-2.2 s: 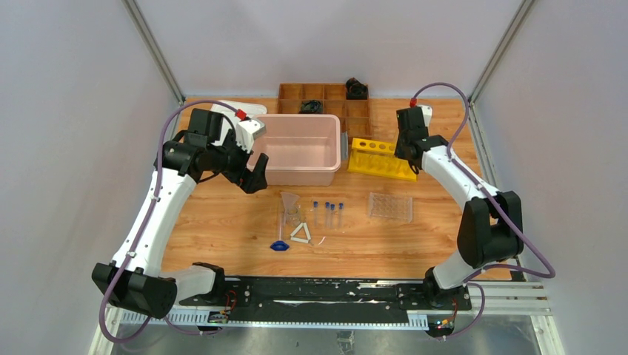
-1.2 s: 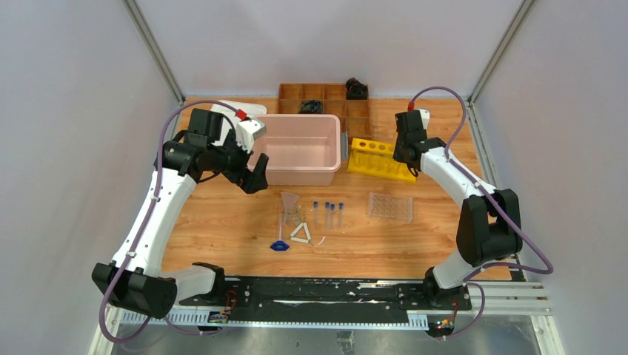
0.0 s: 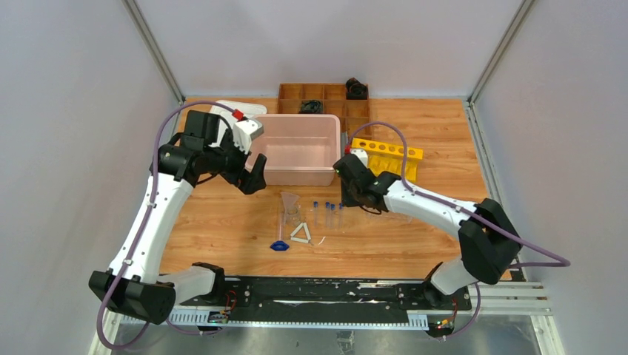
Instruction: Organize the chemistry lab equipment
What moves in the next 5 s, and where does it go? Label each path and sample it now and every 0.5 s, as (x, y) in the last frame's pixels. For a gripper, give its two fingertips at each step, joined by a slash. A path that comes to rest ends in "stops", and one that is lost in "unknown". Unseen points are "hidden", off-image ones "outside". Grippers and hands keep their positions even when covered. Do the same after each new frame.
blue-capped test tube: (341, 216) (341, 216) (342, 216) (344, 217) (345, 211) (317, 175) (282, 156) (270, 157) (271, 158) (265, 169) (263, 172)
robot's left gripper: (245, 167)/(266, 185) (244, 167)/(266, 184) (244, 167)/(266, 184) (244, 166)/(266, 183) (244, 156)/(266, 174) (246, 147)/(269, 166) (262, 157)/(276, 173) (266, 163)/(276, 173) (271, 169)/(272, 170) (267, 179)/(268, 181) (265, 183)/(266, 185)
robot's right gripper: (344, 200)/(347, 199) (338, 211)/(344, 211) (340, 208)/(347, 208) (342, 211)/(346, 211) (347, 208)/(350, 208) (324, 167)/(327, 167) (275, 149)/(277, 149) (265, 150)/(267, 150) (265, 150)/(268, 150) (265, 139)/(279, 138) (262, 166)/(274, 164)

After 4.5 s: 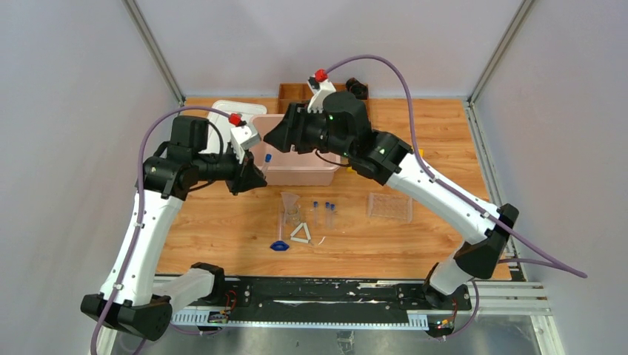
blue-capped test tube: (265, 169) (263, 172) (261, 176) hidden hidden (376, 198) (375, 198) (375, 198) (374, 199) (374, 199) hidden
robot's left gripper: (266, 180)/(267, 181) (265, 184)/(266, 186) (264, 188)/(265, 190) (255, 172)/(269, 198) (245, 161)/(266, 183) (245, 164)/(266, 184) stops
robot's right gripper: (264, 139)/(278, 138) (262, 167)/(274, 164) (262, 172)/(268, 170) (281, 175)/(282, 175) (379, 175)/(380, 175) (385, 186)/(386, 186) (379, 181)/(380, 181) stops

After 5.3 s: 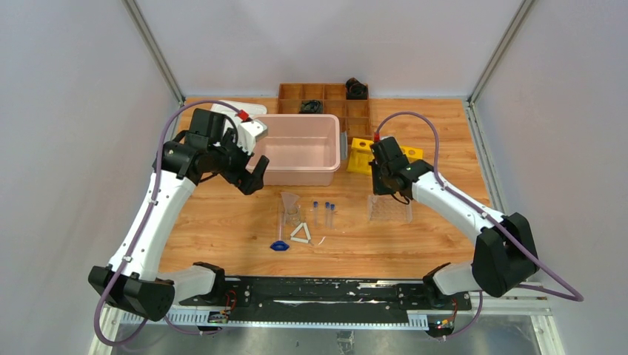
blue-capped test tube: (332, 217) (332, 217) (332, 217) (332, 217) (332, 217) (332, 217) hidden (308, 163) (297, 161) (281, 157) (278, 156)
robot's left gripper: (242, 166)/(263, 185) (242, 166)/(264, 185) (242, 166)/(264, 185) (243, 166)/(264, 185) (241, 166)/(263, 185) (241, 166)/(263, 185) (243, 166)/(265, 185) (254, 167)/(273, 185) (270, 169)/(284, 184) (277, 165)/(286, 173) (281, 167)/(282, 169)
robot's right gripper: (378, 189)/(379, 189) (378, 192)/(378, 192) (371, 190)/(384, 189) (356, 183)/(368, 182) (329, 211)/(339, 210) (333, 215)/(337, 214) (346, 219)/(346, 219) (330, 187)/(330, 187) (291, 160)/(291, 160) (276, 152)/(276, 152) (277, 149)/(285, 149)

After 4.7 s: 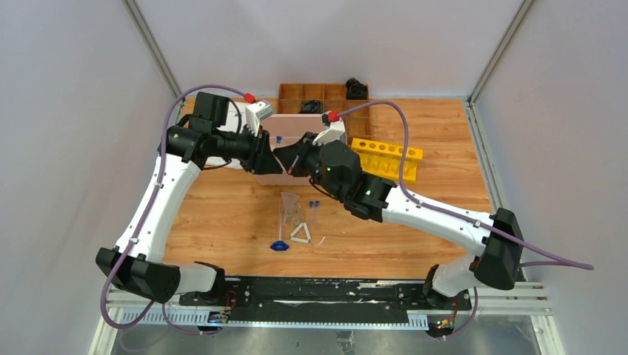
blue-capped test tube: (283, 155) (275, 157) (269, 162) (269, 165) hidden hidden hidden hidden hidden hidden (376, 209)
robot's left gripper: (280, 167)/(283, 170) (278, 171)/(279, 172) (275, 174)/(277, 176) (273, 177)/(274, 179) (264, 166)/(279, 189) (256, 162)/(275, 182) stops
robot's right gripper: (277, 150)/(277, 150) (283, 140)/(298, 142) (271, 153)/(285, 152) (271, 159)/(277, 158) (294, 163)/(295, 163) (369, 189)/(369, 189) (385, 202)/(386, 202) (379, 197)/(379, 197) (380, 199)/(380, 199) (375, 201)/(381, 201) (366, 187)/(376, 187)

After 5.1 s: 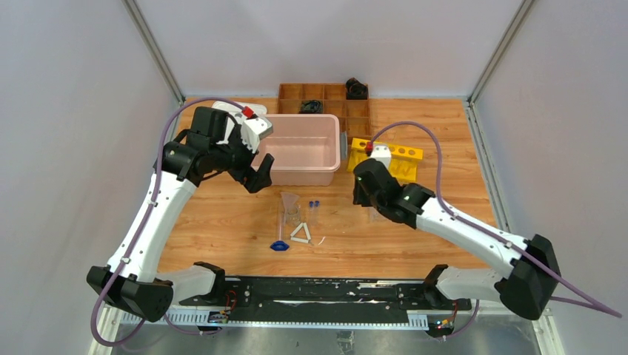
blue-capped test tube: (316, 215) (316, 215) (316, 215) (316, 215) hidden hidden hidden hidden (294, 151) (285, 152) (275, 157)
robot's left gripper: (252, 161)/(272, 182) (251, 166)/(271, 186) (248, 167)/(268, 188) (248, 167)/(268, 188) (248, 167)/(268, 188) (248, 167)/(268, 189) (249, 167)/(269, 188) (254, 165)/(273, 186) (266, 159)/(283, 176) (275, 162)/(283, 169) (275, 170)/(277, 172)
robot's right gripper: (355, 192)/(364, 192) (318, 207)/(324, 206) (315, 210)/(319, 209) (316, 208)/(320, 207) (324, 211)/(327, 211) (330, 217)/(336, 216) (338, 216)/(339, 216) (328, 177)/(329, 177) (295, 147)/(296, 147) (274, 149)/(275, 149) (272, 144)/(282, 145)

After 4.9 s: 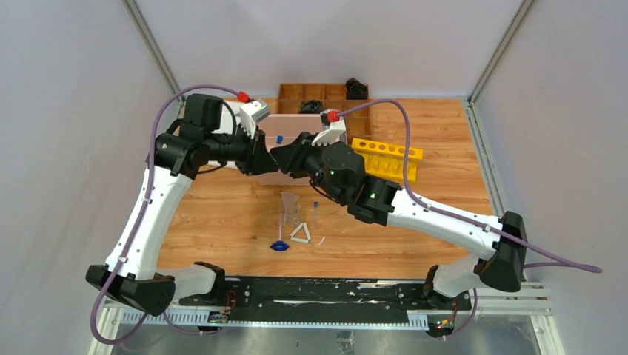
blue-capped test tube: (278, 153) (269, 167) (262, 172) hidden hidden hidden hidden hidden hidden (394, 202) (394, 204)
robot's left gripper: (277, 165)/(279, 167) (268, 174)/(270, 177) (264, 178)/(266, 181) (260, 174)/(269, 190) (252, 164)/(269, 188) stops
robot's right gripper: (272, 149)/(278, 149) (265, 156)/(278, 155) (265, 164)/(273, 162) (271, 166)/(272, 166) (370, 172)/(371, 172) (407, 190)/(408, 190) (403, 186)/(403, 186) (402, 185)/(402, 185) (401, 185)/(401, 185) (398, 193)/(398, 193) (397, 196)/(398, 196)

